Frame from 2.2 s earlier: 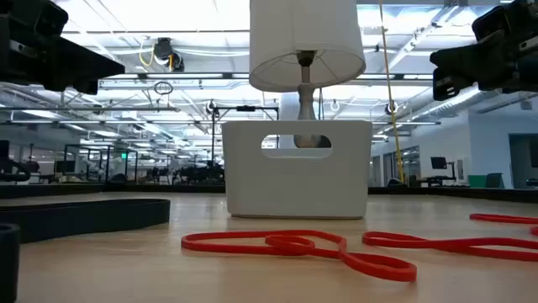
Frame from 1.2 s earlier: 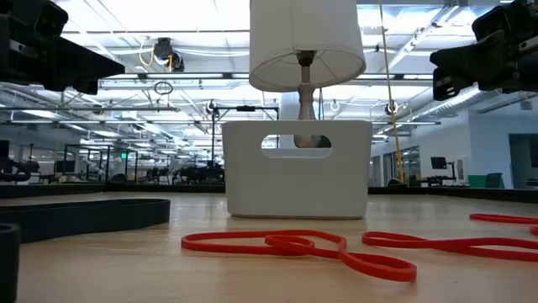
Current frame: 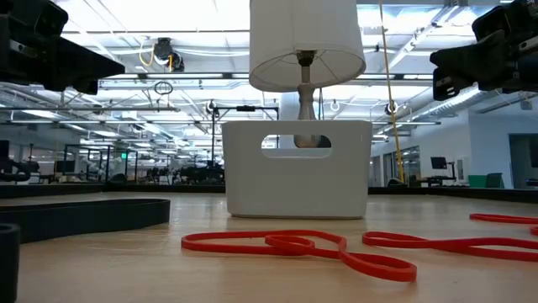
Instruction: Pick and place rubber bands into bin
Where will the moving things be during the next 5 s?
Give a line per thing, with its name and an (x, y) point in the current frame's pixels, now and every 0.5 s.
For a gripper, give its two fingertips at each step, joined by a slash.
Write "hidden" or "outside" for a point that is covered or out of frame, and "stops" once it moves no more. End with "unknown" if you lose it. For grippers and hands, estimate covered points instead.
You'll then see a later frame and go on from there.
robot's left gripper: (122, 67)/(122, 67) (122, 67)/(122, 67) (122, 67)/(122, 67) (122, 67)/(122, 67) (122, 67)/(122, 67) (123, 60)/(122, 60) (118, 20)/(117, 20) (122, 14)/(121, 14) (124, 19)/(124, 19) (125, 22)/(124, 22) (125, 23)/(125, 23)
robot's right gripper: (438, 68)/(438, 68) (438, 68)/(438, 68) (438, 68)/(438, 68) (438, 68)/(438, 68) (438, 64)/(438, 64) (438, 49)/(438, 49) (438, 46)/(438, 46) (438, 38)/(433, 42) (499, 20)/(465, 49) outside outside

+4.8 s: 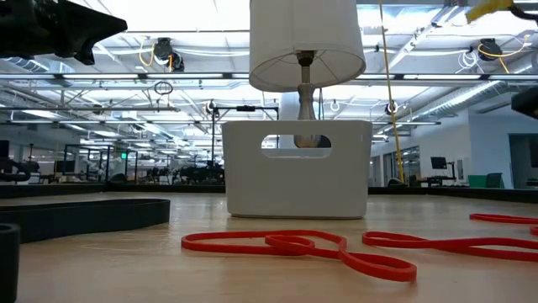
black rubber band: hidden hidden hidden hidden (523, 19) (454, 35) (455, 114) (427, 93) (398, 69) (353, 25) (306, 59)
robot's right gripper: outside outside outside outside outside (432, 5)/(432, 5) (428, 68)/(428, 68) (412, 63)/(412, 63) (382, 51)/(382, 51) (335, 5)/(335, 5) (300, 21)/(300, 21)

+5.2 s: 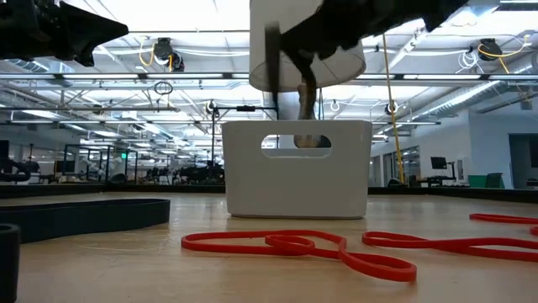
black rubber band: (291, 71) (281, 129) (290, 158) hidden hidden hidden hidden hidden hidden hidden hidden
robot's left gripper: (126, 28)/(126, 27) (126, 28)/(126, 28) (126, 28)/(126, 28) (126, 29)/(126, 28) (127, 32)/(127, 32) (127, 32)/(127, 32) (127, 32)/(127, 32) (130, 40)/(130, 39) (160, 11)/(159, 10) (174, 9)/(174, 8) (113, 133)/(111, 132)
robot's right gripper: (288, 45)/(288, 45) (284, 108)/(284, 108) (286, 129)/(286, 129) (296, 112)/(292, 113) outside (418, 22)/(418, 22) (436, 29)/(436, 29) (442, 47)/(442, 47) stops

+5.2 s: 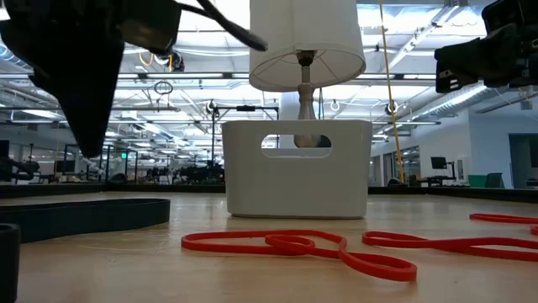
black rubber band: (81, 218) (81, 218) (81, 218) (86, 203) (111, 129) (119, 91) (103, 109) (119, 83) (180, 53) (249, 67) (293, 119)
robot's left gripper: (97, 155)/(98, 153) (110, 185)/(123, 188) (111, 207)/(122, 221) (125, 228)/(125, 235) (118, 161)/(118, 161) outside (128, 47)/(128, 47) (137, 58)/(137, 58) (203, 10)/(203, 10) (279, 2)/(279, 2) (302, 84)/(302, 83)

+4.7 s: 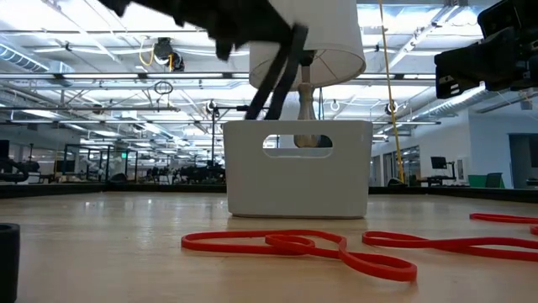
black rubber band: (276, 81) (294, 127) (296, 141) hidden hidden hidden hidden hidden hidden hidden hidden
robot's left gripper: (294, 38)/(294, 38) (305, 98)/(305, 98) (302, 105)/(306, 101) (267, 30)/(269, 22) (199, 1)/(199, 0) (173, 53)/(173, 53) (172, 60)/(171, 59) stops
robot's right gripper: (442, 53)/(442, 53) (442, 54)/(442, 54) (442, 54)/(442, 54) (442, 54)/(442, 54) (442, 53)/(442, 53) (442, 53)/(442, 53) (446, 43)/(446, 43) outside outside outside outside

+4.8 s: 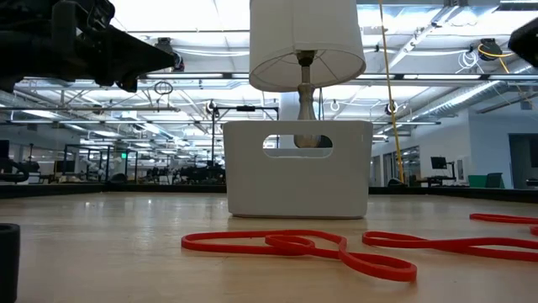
black rubber band: hidden hidden hidden hidden hidden hidden (496, 41) (466, 64) (431, 76) (379, 100) (327, 125)
robot's left gripper: (174, 57)/(172, 56) (174, 59)/(172, 57) (174, 59)/(172, 57) (174, 59)/(172, 57) (174, 60)/(172, 59) (174, 63)/(172, 62) (174, 65)/(173, 63) (177, 68)/(176, 66) stops
robot's right gripper: outside outside outside outside outside outside (473, 4)/(473, 4) (448, 22)/(448, 22) (415, 24)/(415, 24) (351, 41)/(351, 41) (306, 71)/(306, 71)

